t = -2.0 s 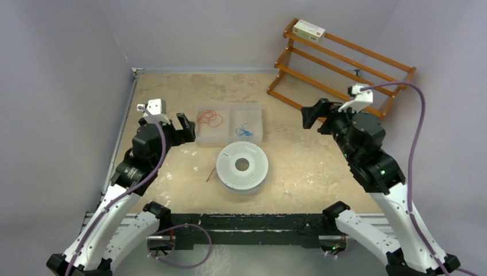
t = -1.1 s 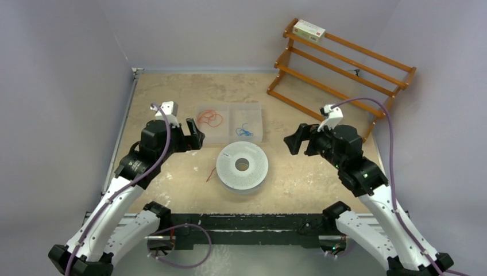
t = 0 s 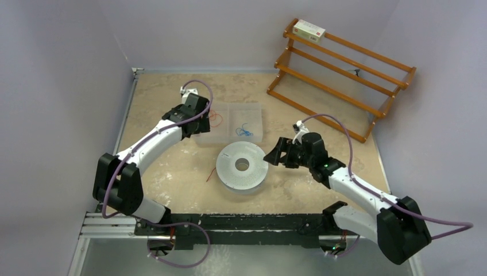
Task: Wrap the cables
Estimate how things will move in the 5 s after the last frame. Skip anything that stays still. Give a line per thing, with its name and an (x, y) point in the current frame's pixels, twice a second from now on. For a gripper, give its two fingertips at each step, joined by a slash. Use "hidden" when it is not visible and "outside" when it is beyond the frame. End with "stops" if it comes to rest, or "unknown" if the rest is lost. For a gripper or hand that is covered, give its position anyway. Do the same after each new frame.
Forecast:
white cable spool: (242, 167) (242, 167) (239, 166) (245, 162) (265, 152) (289, 141) (309, 136) (308, 132) (306, 133) stops
robot's right gripper: (264, 158)/(278, 159) (259, 159)/(268, 161) (256, 161)/(257, 161) (259, 155)/(259, 155) (275, 146)/(275, 146) (297, 136)/(297, 136) (310, 130)/(310, 130) (307, 124)/(307, 124) (305, 115)/(308, 115) (303, 112)/(310, 114) (306, 112)/(306, 112)

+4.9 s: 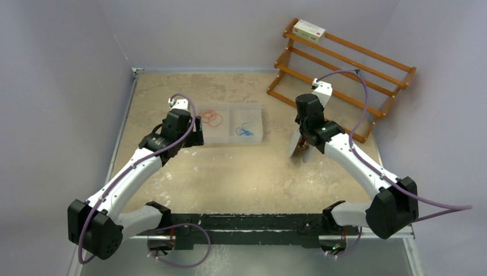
white cable spool: (305, 136) (306, 131) (313, 118) (306, 114) (306, 114) (305, 113) (307, 114) (310, 117) (314, 120) (319, 121) (320, 122)
robot's right gripper: (306, 112)/(306, 112) (305, 107)/(305, 107) (304, 95)/(304, 95) (293, 96)/(293, 96) (295, 98)/(295, 98) (294, 96)/(295, 96) (291, 96)/(298, 91) (292, 95)/(301, 90) (320, 92)/(333, 92) (322, 113)/(334, 115) (319, 114)/(327, 114)

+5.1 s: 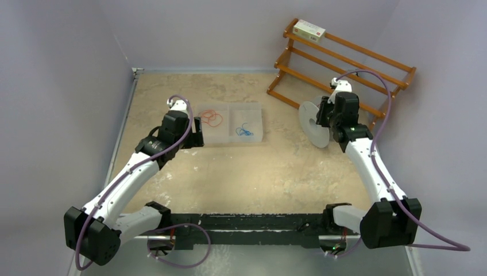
white cable spool: (320, 122) (320, 125) (302, 125) (260, 138) (229, 153) (215, 163) (210, 166) (206, 161) (203, 159) stops
robot's left gripper: (182, 138)/(201, 137) (181, 138)/(201, 137) (176, 136)/(197, 135) (156, 126)/(180, 120) (145, 131)/(169, 123) (139, 136)/(164, 127) (128, 137)/(154, 128) (130, 139)/(156, 130) (132, 139)/(158, 131) (133, 140)/(159, 131) (145, 146)/(170, 139)
robot's right gripper: (318, 114)/(324, 115) (317, 116)/(317, 116) (304, 114)/(304, 114) (263, 125)/(263, 125) (225, 144)/(225, 144) (204, 154)/(204, 154) (211, 173)/(211, 173) (205, 163)/(205, 163) (204, 161)/(204, 161) (203, 160)/(203, 158) (198, 157)/(199, 152)

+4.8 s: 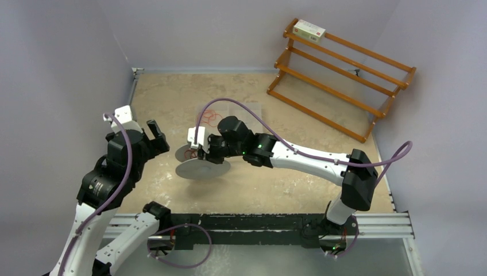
white cable spool: (202, 162) (198, 162) (193, 162) (193, 162) (192, 162) (192, 162) (193, 162) (193, 162) (196, 165) (198, 165) (201, 158)
robot's left gripper: (138, 142)/(163, 134) (158, 155)/(181, 149) (171, 159)/(191, 154) (178, 160)/(197, 155) (162, 137)/(186, 133) (175, 137)/(198, 140) (177, 139)/(197, 142) (183, 140)/(194, 142) (190, 142)/(191, 142) (189, 142)/(191, 143) (189, 138)/(191, 138)
robot's right gripper: (198, 157)/(199, 152) (198, 157)/(199, 152) (202, 158)/(203, 152) (213, 154)/(214, 147) (220, 151)/(223, 144) (224, 150)/(227, 142) (228, 150)/(231, 143) (230, 148)/(233, 141) (235, 135)/(240, 129) (240, 119)/(248, 114) (241, 124)/(249, 121)

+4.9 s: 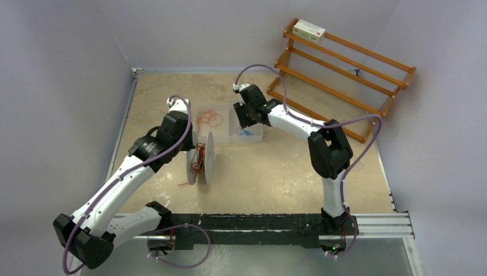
white cable spool: (200, 158) (204, 159) (208, 163) (210, 164) (214, 163) (216, 164) (215, 169) (213, 168) (211, 160) (213, 155) (215, 152)
thin blue cable: (244, 131) (244, 131) (245, 131) (243, 128) (244, 124) (245, 121) (247, 120) stops
robot's left gripper: (189, 139)/(190, 139) (195, 139)/(196, 139) (199, 144)/(200, 144) (199, 145)/(201, 145) (199, 146)/(206, 147) (201, 146)/(211, 147) (206, 146)/(208, 147) (206, 146)/(207, 146) (202, 136)/(203, 136) (203, 131)/(205, 131) (203, 129)/(207, 129)
robot's right gripper: (241, 124)/(249, 120) (242, 127)/(249, 125) (244, 124)/(244, 124) (245, 121)/(245, 121) (245, 113)/(245, 113) (247, 109)/(247, 109) (249, 107)/(249, 107) (250, 108)/(250, 108) stops

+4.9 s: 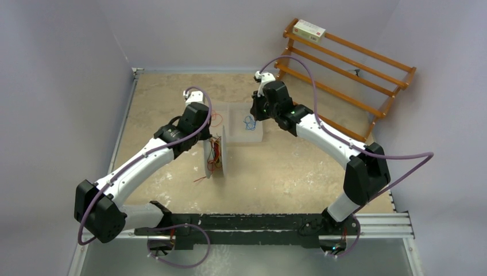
thin blue cable: (250, 123) (250, 123) (250, 124) (251, 122) (252, 117) (253, 129) (253, 145) (250, 150) (251, 153) (252, 153) (252, 141)
robot's left gripper: (203, 129)/(206, 129) (204, 130)/(209, 130) (205, 131)/(211, 130) (199, 131)/(211, 130) (199, 103)/(214, 103) (229, 106)/(239, 114) (246, 123)/(248, 136) (250, 131)/(249, 142) (250, 135)/(250, 140) (250, 136)/(250, 137) (246, 121)/(247, 122)
robot's right gripper: (252, 111)/(252, 111) (252, 112)/(252, 112) (252, 112)/(252, 112) (254, 108)/(254, 108) (257, 100)/(257, 100) (259, 117)/(259, 117) (253, 130)/(253, 130) (253, 134)/(253, 134) (250, 132)/(250, 132) (250, 133)/(250, 131) (265, 141)/(270, 126)

